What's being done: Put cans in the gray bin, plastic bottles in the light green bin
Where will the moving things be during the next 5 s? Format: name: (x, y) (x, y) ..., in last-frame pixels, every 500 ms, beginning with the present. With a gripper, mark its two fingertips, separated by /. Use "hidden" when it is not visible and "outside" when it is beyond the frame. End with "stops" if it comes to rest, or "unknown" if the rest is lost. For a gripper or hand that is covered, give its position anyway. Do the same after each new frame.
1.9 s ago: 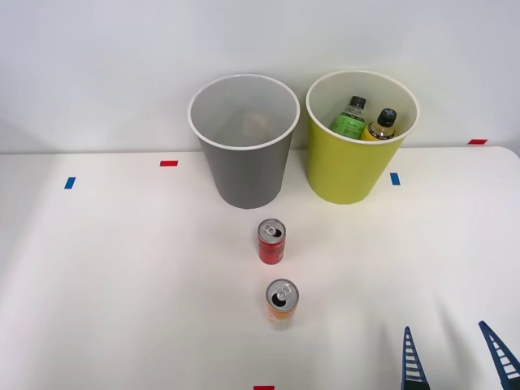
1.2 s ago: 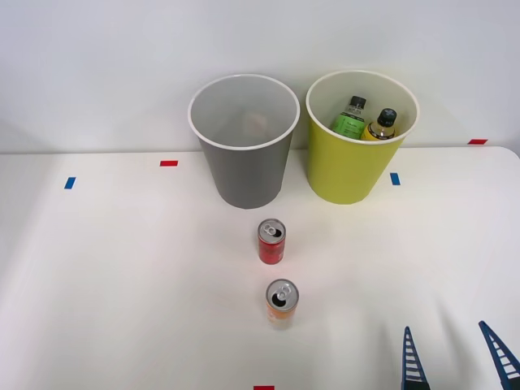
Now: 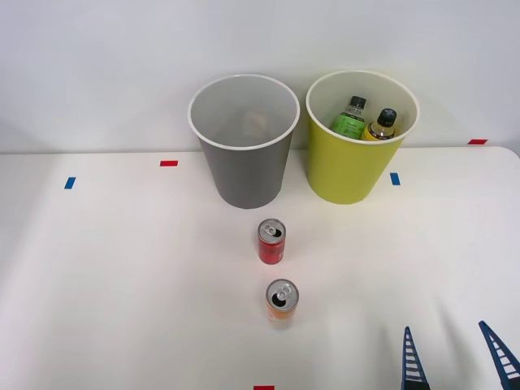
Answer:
robot's right gripper: (411, 331)/(480, 326) (411, 331)/(480, 326) (411, 331)/(480, 326) (409, 338)/(477, 334) (379, 352)/(441, 330) (320, 362)/(374, 322) (295, 358)/(344, 314) (269, 335)/(316, 293) (244, 310)/(289, 271) (244, 300)/(276, 273) (258, 284)/(259, 283)

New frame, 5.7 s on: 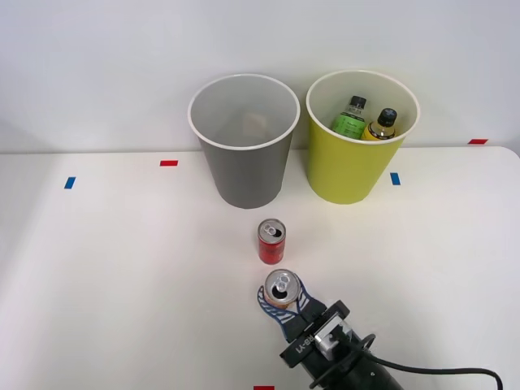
orange can: (281, 293) (287, 254) (293, 215) (290, 166) (272, 96) (251, 55) (240, 47) hidden hidden hidden hidden
robot's right gripper: (268, 279)/(269, 278) (275, 253)/(276, 252) (283, 216)/(284, 215) (281, 149)/(282, 148) (266, 62)/(267, 62) (242, 40)/(243, 40) (229, 26)/(230, 26) (212, 41)/(258, 28) (243, 77)/(300, 55) (290, 147)/(349, 120) (331, 213)/(390, 187)

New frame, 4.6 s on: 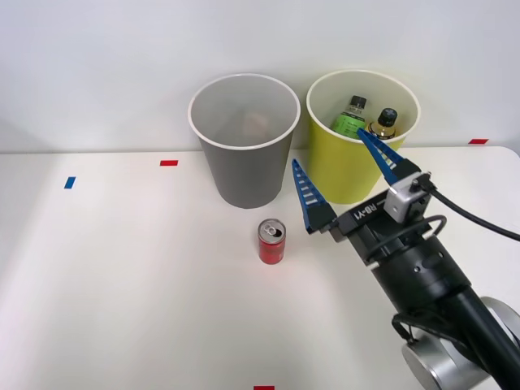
robot's right gripper: (298, 161)/(357, 133) (338, 222)/(397, 198) (359, 253)/(419, 236) (358, 258)/(419, 244) (348, 282)/(407, 266) (350, 324)/(407, 303) (353, 333)/(411, 315) (351, 331)/(407, 320) (366, 331)/(420, 319) (368, 326)/(423, 315) (369, 325)/(423, 314)

